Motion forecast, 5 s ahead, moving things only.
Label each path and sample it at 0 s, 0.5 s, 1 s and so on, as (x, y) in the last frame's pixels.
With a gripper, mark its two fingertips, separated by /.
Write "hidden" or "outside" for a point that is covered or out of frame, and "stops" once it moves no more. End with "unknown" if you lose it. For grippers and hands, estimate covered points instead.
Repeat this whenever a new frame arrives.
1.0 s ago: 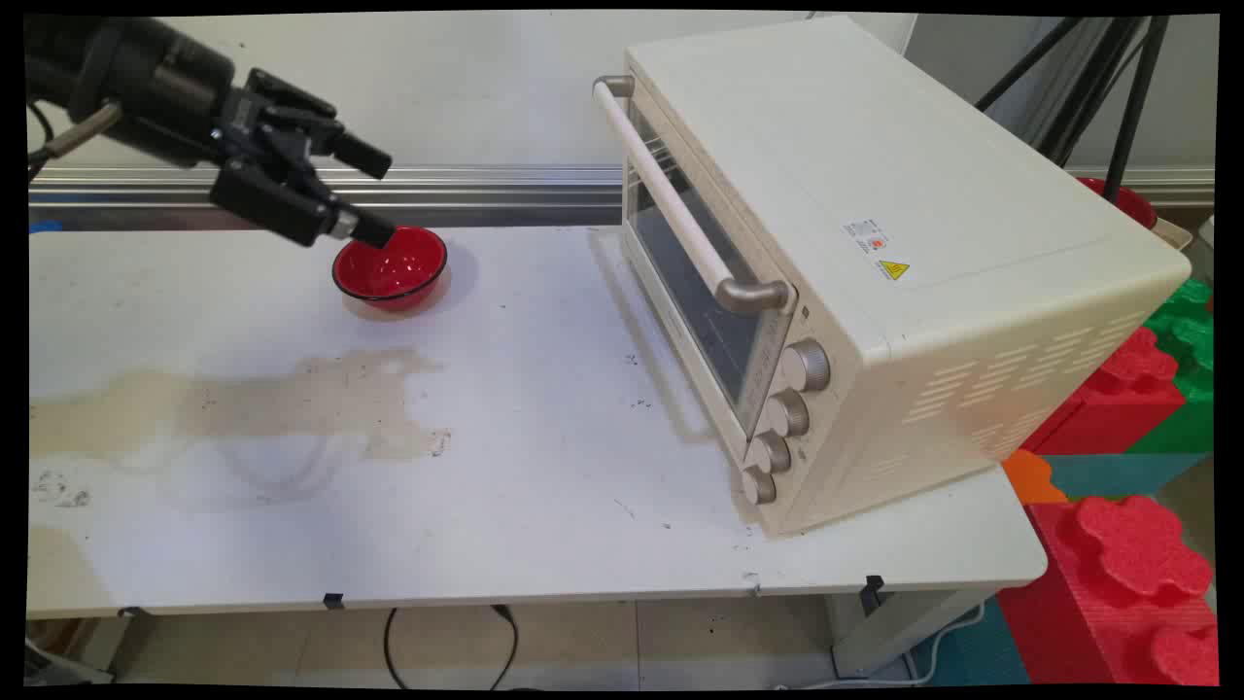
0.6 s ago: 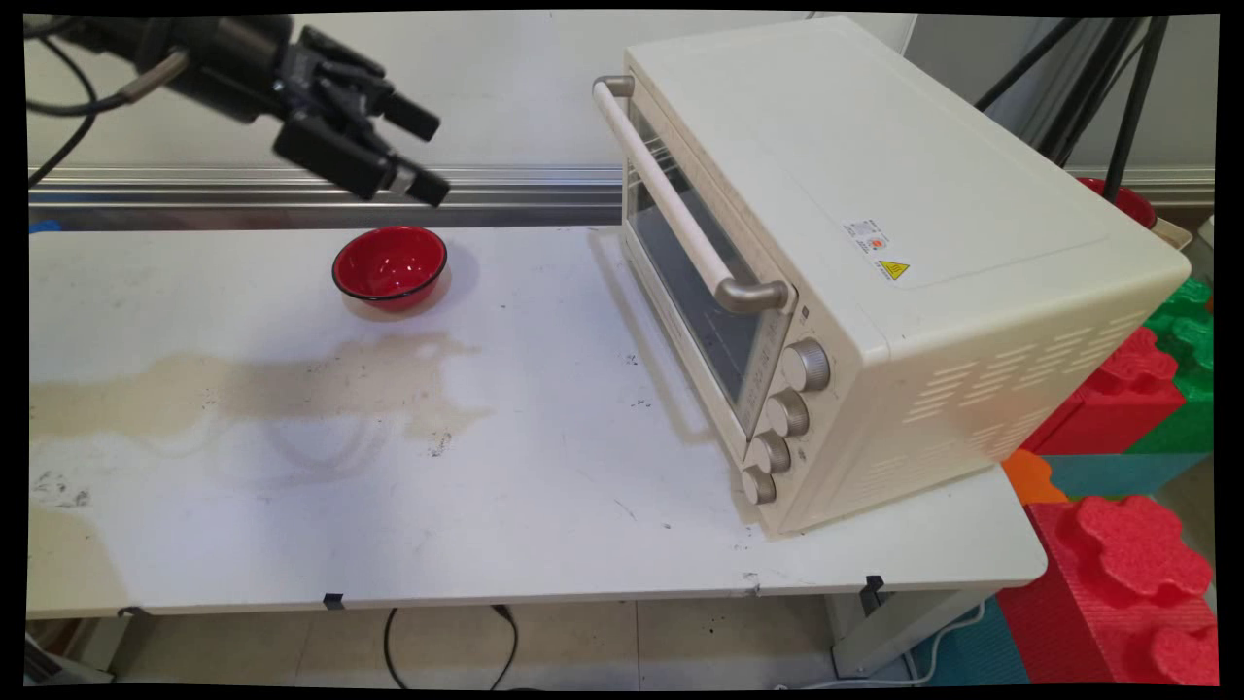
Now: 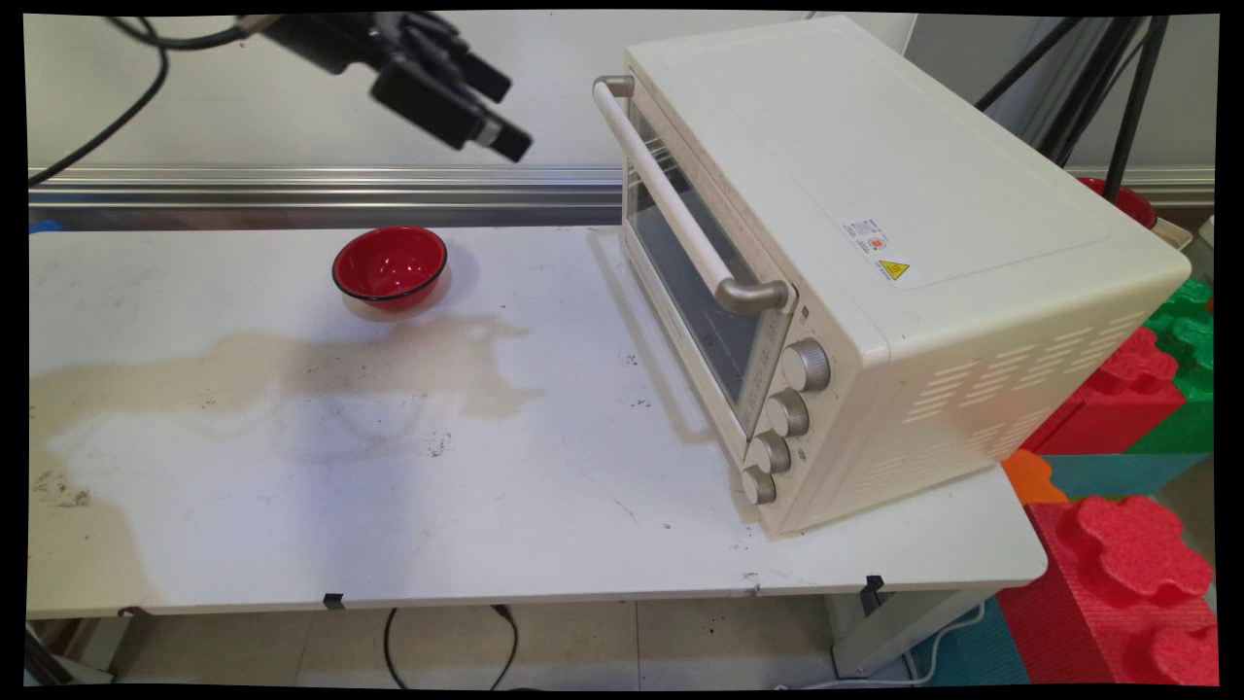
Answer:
oven door with glass window and handle: (692, 259) (692, 259) (692, 259) (692, 259) (692, 259) (692, 259) (670, 271) (642, 287) (614, 303) (599, 323) (583, 343)
black robot gripper: (505, 91)/(525, 150) (577, 75)/(603, 129) (628, 97)/(645, 132) (646, 137)/(667, 140) (663, 177)/(687, 166) (676, 195)/(695, 185) (641, 222)/(658, 212) (593, 251)/(611, 241) (546, 280)/(564, 270) (516, 316)/(533, 307) (486, 351)/(502, 343)

